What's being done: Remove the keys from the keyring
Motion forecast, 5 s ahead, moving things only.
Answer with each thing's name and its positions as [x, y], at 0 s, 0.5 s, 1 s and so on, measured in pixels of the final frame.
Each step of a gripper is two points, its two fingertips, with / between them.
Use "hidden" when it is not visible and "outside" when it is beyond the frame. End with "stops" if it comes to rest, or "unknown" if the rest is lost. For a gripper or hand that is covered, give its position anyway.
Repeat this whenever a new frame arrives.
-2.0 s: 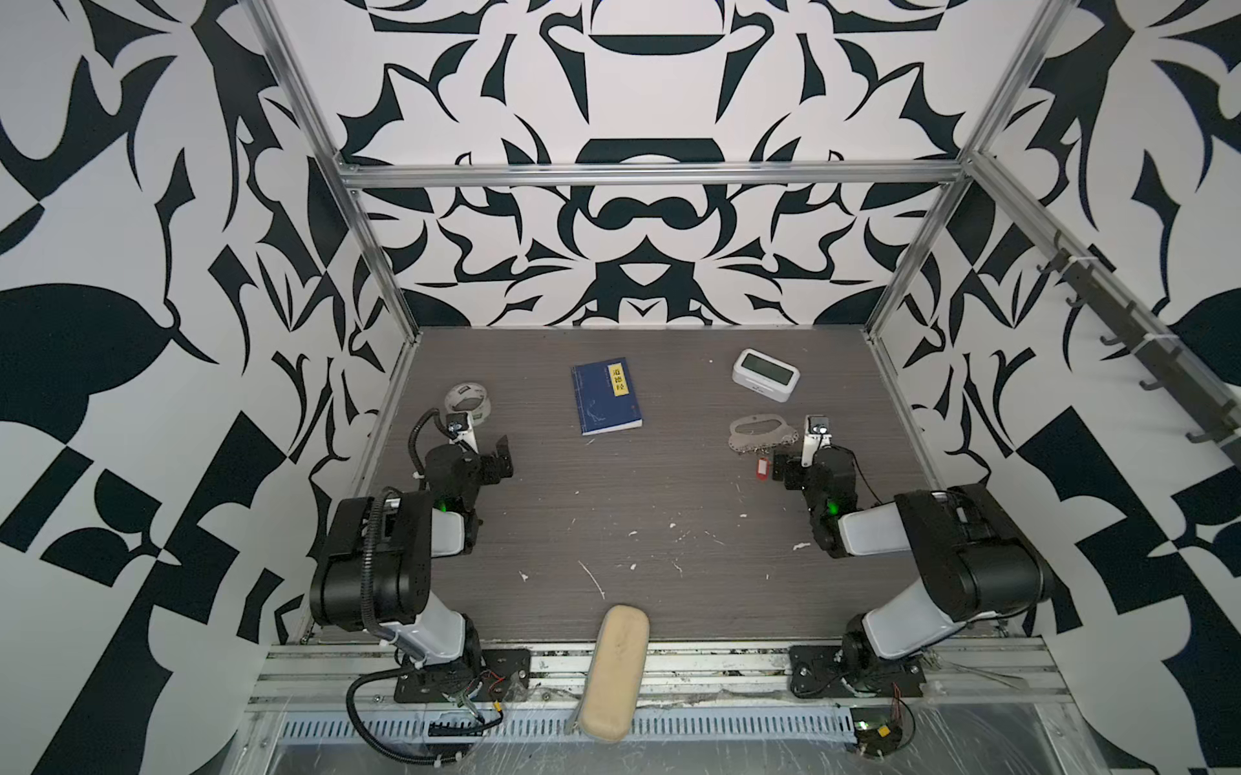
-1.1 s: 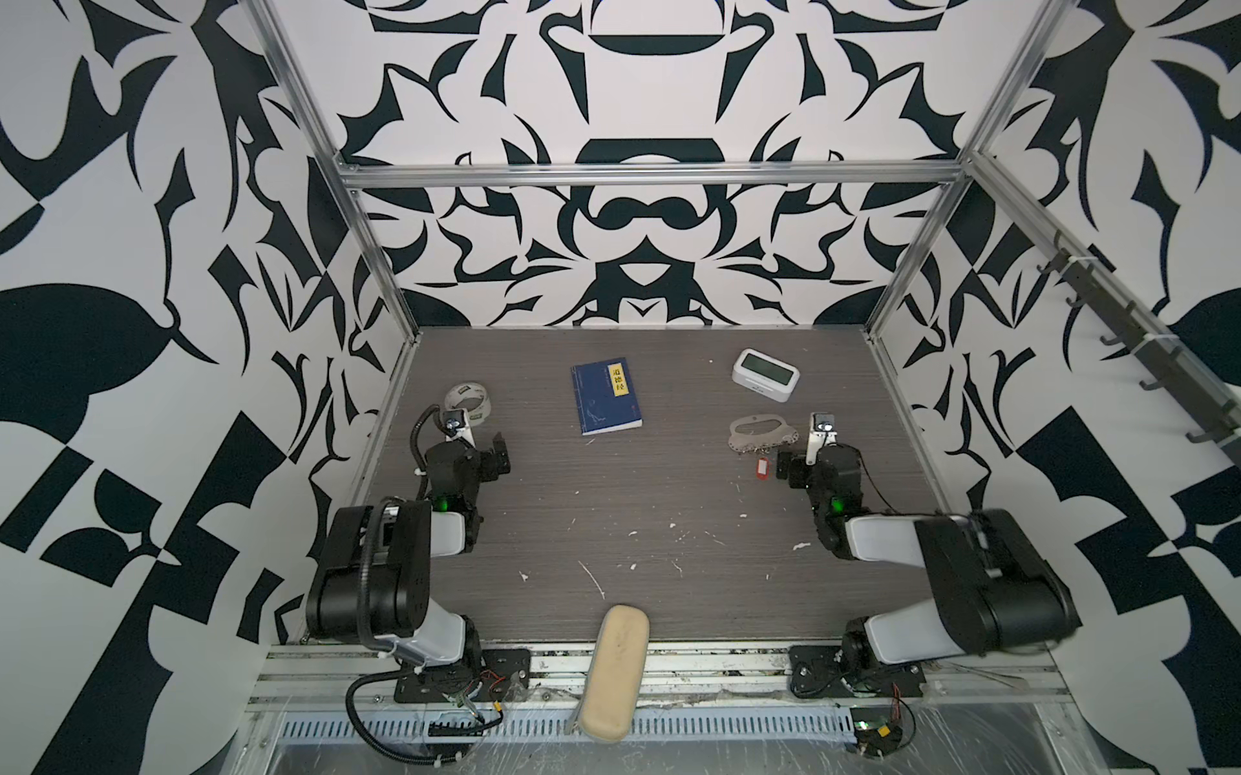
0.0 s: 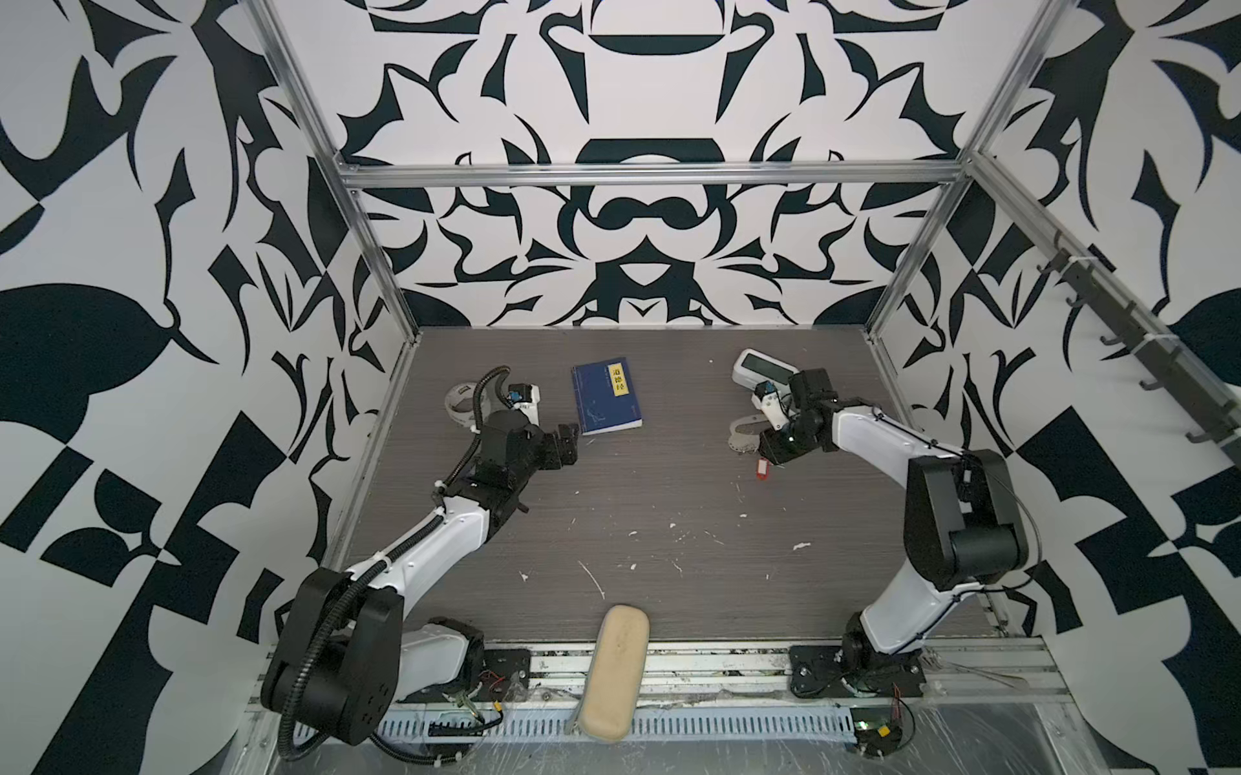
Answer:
metal keyring with red key: [762, 438] [762, 438] [762, 438] [755, 445] [722, 466] [681, 471] [661, 482] stops
robot's left gripper: [495, 430]/[534, 411] [507, 433]/[543, 415] [508, 431]/[544, 414] [512, 431]/[547, 417] [529, 421]/[563, 418] [571, 425]/[597, 431] [607, 432]/[625, 440] [612, 435]/[621, 439] stops
robot's right gripper: [761, 453]/[775, 447] [758, 462]/[766, 458] [761, 462]/[765, 460] [762, 458]/[762, 458] [734, 461]/[734, 461] [688, 464]/[688, 464] [662, 459]/[662, 459] [660, 462]/[660, 462] stops

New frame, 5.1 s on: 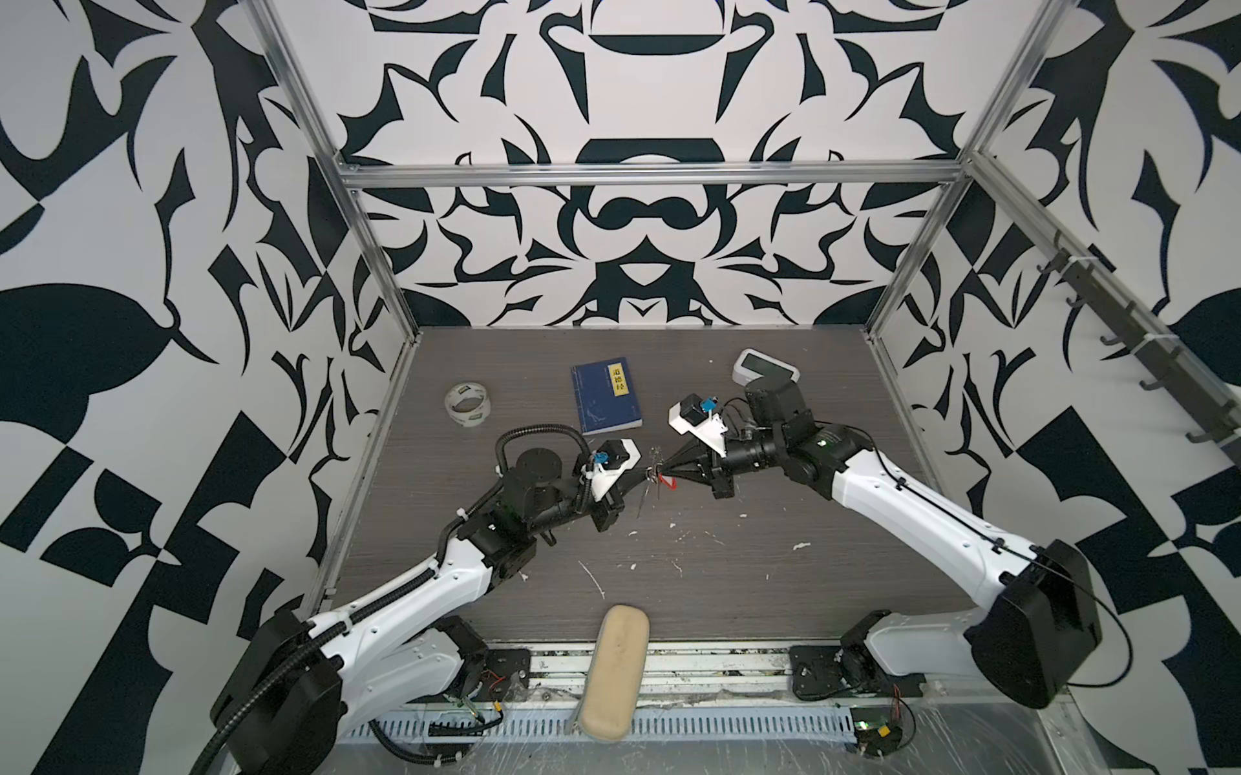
metal keyring with red key: [654, 480] [644, 481] [640, 498] [639, 500] [638, 500] [637, 491] [634, 469] [632, 459] [626, 453] [622, 452] [621, 462]
robot's left gripper: [614, 440]/[614, 440] [605, 445]/[605, 445] [604, 459]/[604, 459] [608, 458]/[608, 458] [608, 457]/[608, 457] [580, 428]/[595, 438] [584, 403]/[598, 410] [596, 393]/[606, 399] [601, 393]/[603, 394] stops
robot's right gripper: [661, 471]/[661, 471] [675, 483]/[678, 461] [661, 477]/[662, 454] [651, 483]/[651, 464] [647, 481]/[647, 480] [649, 465]/[649, 465] [648, 441]/[648, 441] [642, 430]/[642, 430] [640, 429]/[640, 429] [639, 430]/[639, 430] [646, 434]/[644, 417]

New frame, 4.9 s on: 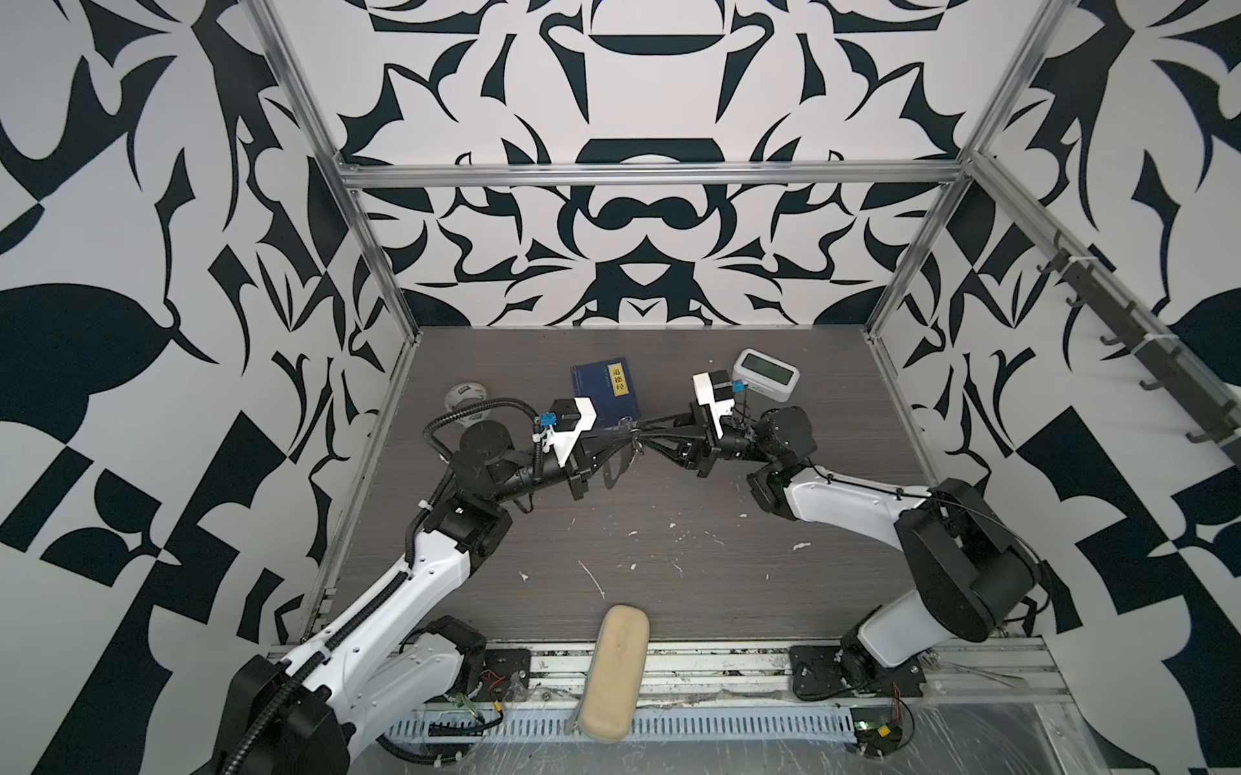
metal keyring with red key: [622, 455] [617, 479] [617, 506] [617, 513] [619, 513] [625, 507] [627, 484] [622, 477] [630, 465] stops
robot's left gripper: [601, 398]/[601, 398] [587, 436]/[587, 436] [583, 466]/[583, 466] [586, 470]/[586, 470] [586, 470]/[586, 470] [579, 447]/[594, 466] [577, 423]/[585, 430] [584, 412]/[594, 419] [599, 405]/[609, 413] stops
robot's right gripper: [640, 435]/[639, 425] [662, 441]/[661, 423] [638, 482]/[636, 466] [626, 495]/[624, 480] [622, 495]/[621, 490] [627, 483]/[627, 483] [636, 454]/[636, 454] [638, 451]/[638, 451] [638, 447]/[638, 447] [639, 443]/[639, 443] [639, 434]/[639, 434]

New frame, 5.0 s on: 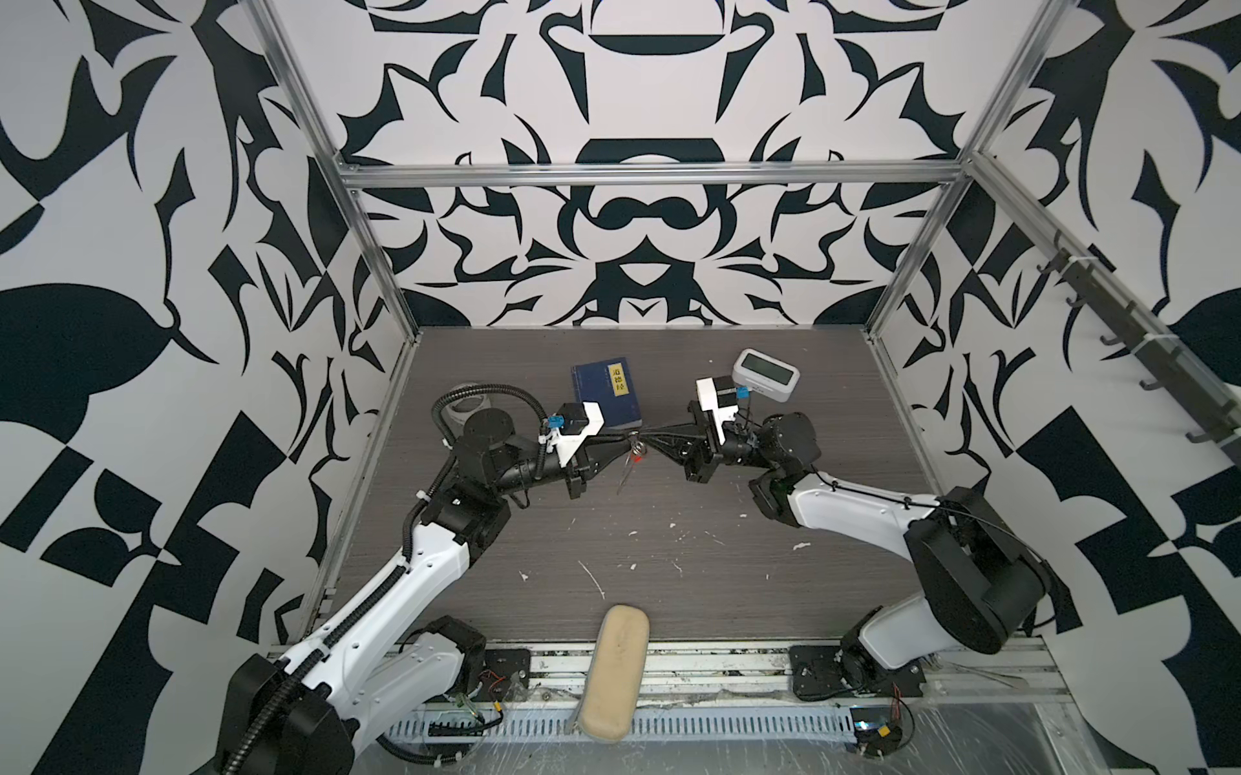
robot's left gripper: [602, 401]/[608, 406] [606, 404]/[606, 404] [595, 422]/[595, 422] [597, 424]/[597, 424] [598, 427]/[598, 427] [598, 425]/[598, 425] [599, 424]/[599, 424] [599, 425]/[599, 425] [599, 425]/[599, 425] [599, 422]/[602, 425] [596, 408]/[602, 413]

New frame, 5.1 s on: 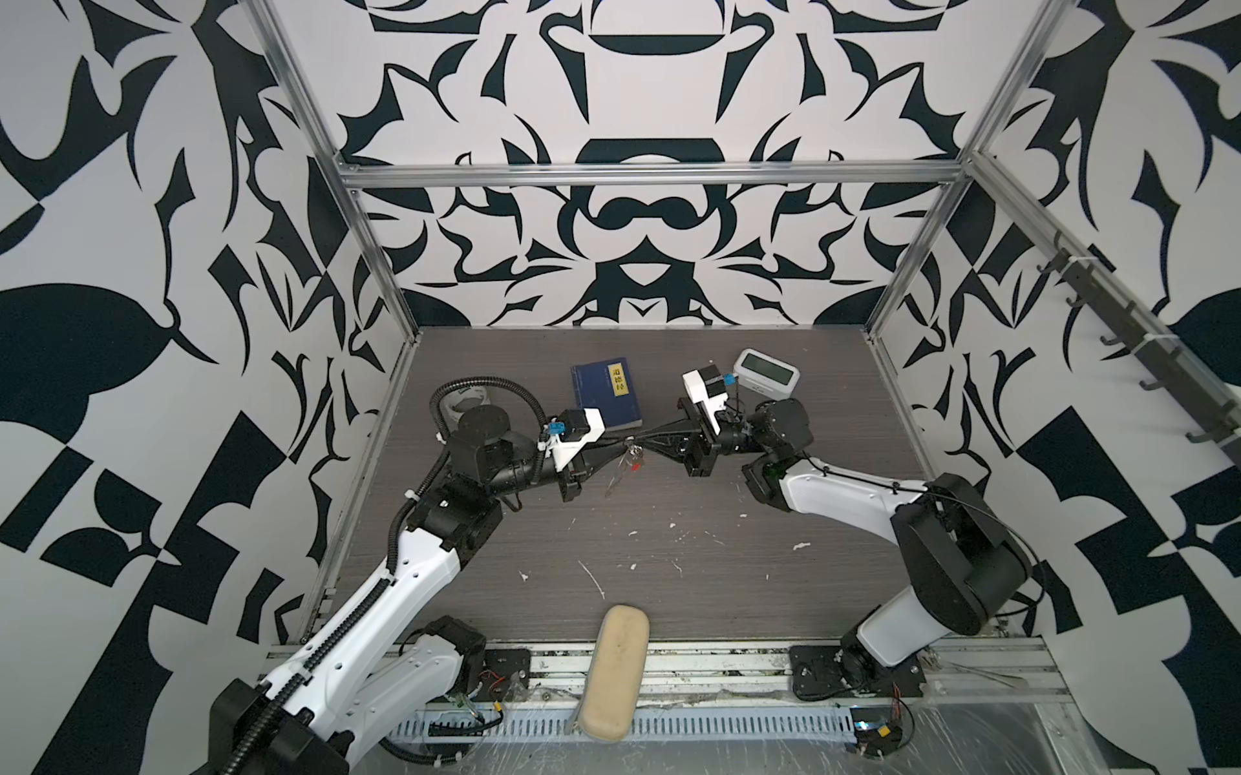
metal keyring with red key: [624, 465] [628, 459] [627, 457] [628, 454] [630, 453] [630, 453] [630, 453] [634, 454] [638, 455] [642, 446] [642, 439]
robot's right gripper: [635, 439]/[635, 439] [635, 436]/[635, 436] [636, 437]/[634, 430] [653, 441]/[648, 423] [642, 458]/[636, 437] [636, 455]/[633, 449] [631, 456]/[631, 456] [650, 452]/[650, 451] [660, 448]/[660, 447] [664, 438]/[664, 437] [658, 426]/[658, 425]

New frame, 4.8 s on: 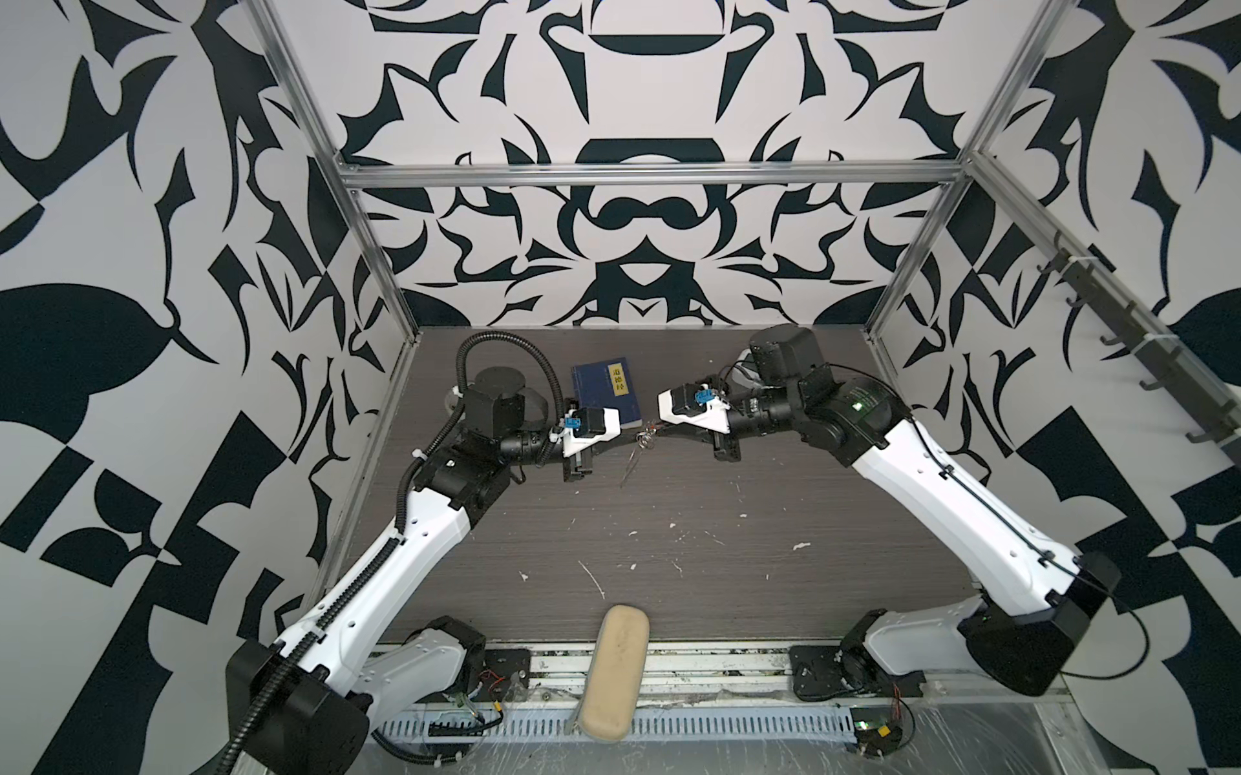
metal keyring with red key: [642, 442] [642, 436] [642, 430] [643, 424] [648, 393] [658, 369] [664, 364] [667, 357] [669, 349] [663, 369] [660, 385]
robot's left gripper: [613, 404]/[613, 404] [612, 403]/[612, 403] [618, 396]/[618, 396] [620, 388]/[620, 388] [625, 363]/[625, 363] [636, 316]/[636, 316] [640, 317]/[640, 317] [640, 310]/[640, 310] [641, 297]/[641, 297] [638, 324]/[638, 324] [634, 339]/[634, 339]
robot's right gripper: [659, 430]/[659, 429] [654, 423]/[654, 422] [646, 420]/[646, 418] [642, 416]/[642, 414] [648, 392]/[648, 391] [658, 344]/[659, 334] [659, 341]/[660, 319] [648, 318]/[654, 286] [670, 302]/[681, 265] [701, 348]/[704, 326] [684, 377]/[684, 361]

